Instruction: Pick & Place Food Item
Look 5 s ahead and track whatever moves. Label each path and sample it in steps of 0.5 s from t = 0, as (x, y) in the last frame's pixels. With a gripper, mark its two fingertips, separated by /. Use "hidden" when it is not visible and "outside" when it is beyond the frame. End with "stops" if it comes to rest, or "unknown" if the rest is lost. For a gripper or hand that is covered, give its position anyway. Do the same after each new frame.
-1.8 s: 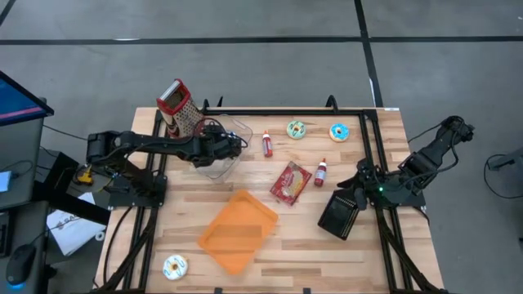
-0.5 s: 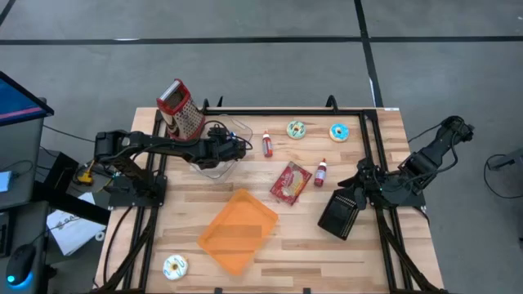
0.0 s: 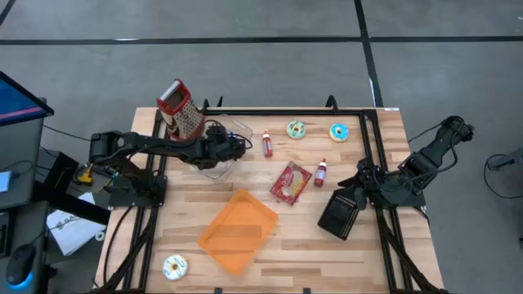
robot's left gripper: (224, 136)/(232, 136) (223, 130)/(231, 131) (229, 138)/(236, 145) (228, 142)/(235, 152) (230, 143)/(236, 154) (230, 147)/(236, 157) stops
robot's right gripper: (335, 191)/(338, 184) (335, 183)/(339, 176) (340, 158)/(348, 160) (335, 165)/(344, 167) (332, 160)/(340, 160) (321, 152)/(328, 153) (326, 153)/(333, 154) (320, 161)/(326, 162) (321, 161)/(325, 162) (316, 157)/(316, 157) (318, 135)/(318, 135)

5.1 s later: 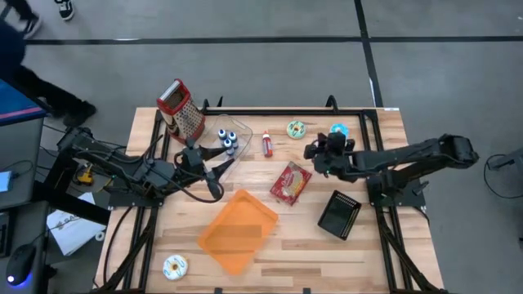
dark pink food coloring bottle: hidden (291, 159) (275, 158) (272, 162) (270, 166) (269, 171) stops
robot's left gripper: (228, 148)/(234, 158) (229, 154)/(235, 163) (223, 155)/(229, 164) (222, 155)/(229, 165) (222, 155)/(229, 165) (222, 155)/(229, 165) (227, 160)/(233, 171) (251, 178)/(252, 189) (265, 171)/(265, 182) (270, 165)/(269, 176) (271, 158)/(269, 173)
robot's right gripper: (319, 133)/(319, 133) (294, 141)/(294, 141) (272, 147)/(272, 147) (265, 155)/(265, 155) (265, 157)/(265, 157) (263, 162)/(265, 159) (264, 156)/(268, 152) (292, 161)/(295, 157) (311, 175)/(314, 172) stops

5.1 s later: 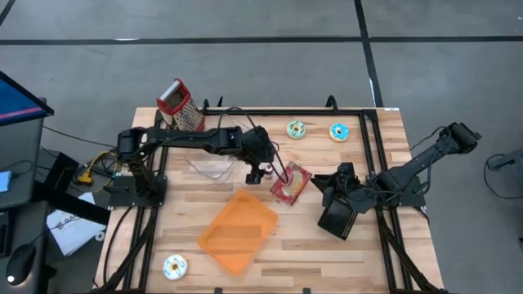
dark pink food coloring bottle: (269, 171) (269, 171) (269, 171) (269, 171) (269, 171) (269, 171) (269, 171) (266, 167) (258, 158) hidden hidden
robot's left gripper: (271, 160)/(269, 174) (272, 161)/(271, 175) (271, 160)/(270, 174) (271, 162)/(271, 174) (271, 164)/(270, 174) (270, 167)/(270, 176) (271, 166)/(271, 173) (271, 160)/(271, 165) (240, 148)/(242, 153) (211, 145)/(215, 149) (208, 141)/(214, 143)

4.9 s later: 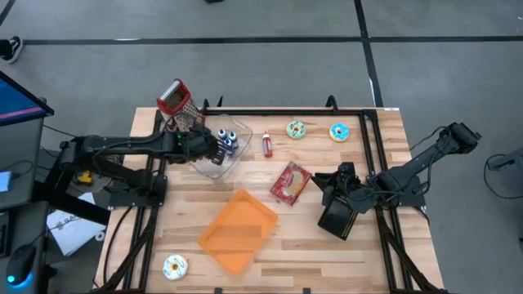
robot's left gripper: (208, 143)/(213, 145) (207, 137)/(212, 139) (213, 141)/(218, 142) (213, 141)/(218, 142) (211, 146)/(216, 147) (213, 144)/(218, 145) (211, 142)/(217, 144) (212, 142)/(219, 144) (213, 142)/(220, 144) (211, 137)/(218, 140) (227, 142)/(232, 148)

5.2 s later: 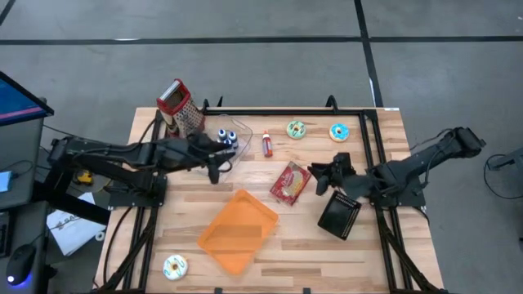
robot's left gripper: (232, 146)/(236, 153) (229, 141)/(234, 149) (228, 138)/(233, 146) (227, 135)/(231, 142) (224, 130)/(228, 137) stops
robot's right gripper: (308, 166)/(311, 163) (299, 153)/(303, 152) (281, 136)/(285, 136) (271, 131)/(271, 131) (270, 132)/(270, 132) (267, 142)/(267, 142) (268, 146)/(268, 146) stops

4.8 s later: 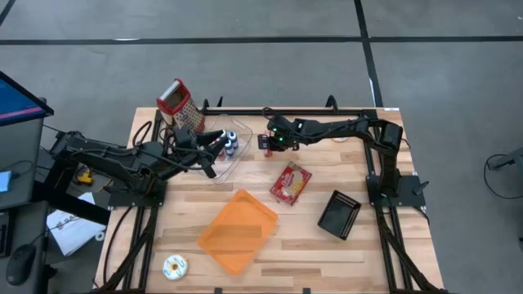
red food coloring bottle: (267, 145) (267, 145) (267, 145) (267, 145) hidden (264, 146) (264, 144) (261, 153) (259, 161) stops
robot's left gripper: (224, 132)/(229, 138) (224, 132)/(229, 138) (224, 132)/(229, 138) (224, 132)/(229, 138) (225, 134)/(229, 140) (225, 134)/(229, 140) (224, 134)/(228, 140) (224, 133)/(228, 139) (226, 142)/(229, 149) stops
robot's right gripper: (267, 148)/(267, 148) (265, 149)/(265, 149) (268, 149)/(268, 149) (267, 151)/(267, 151) (266, 166)/(266, 166) (269, 136)/(269, 136) (268, 136)/(268, 136) (266, 152)/(266, 152) (264, 155)/(264, 155) (262, 144)/(262, 144) (258, 148)/(258, 148)

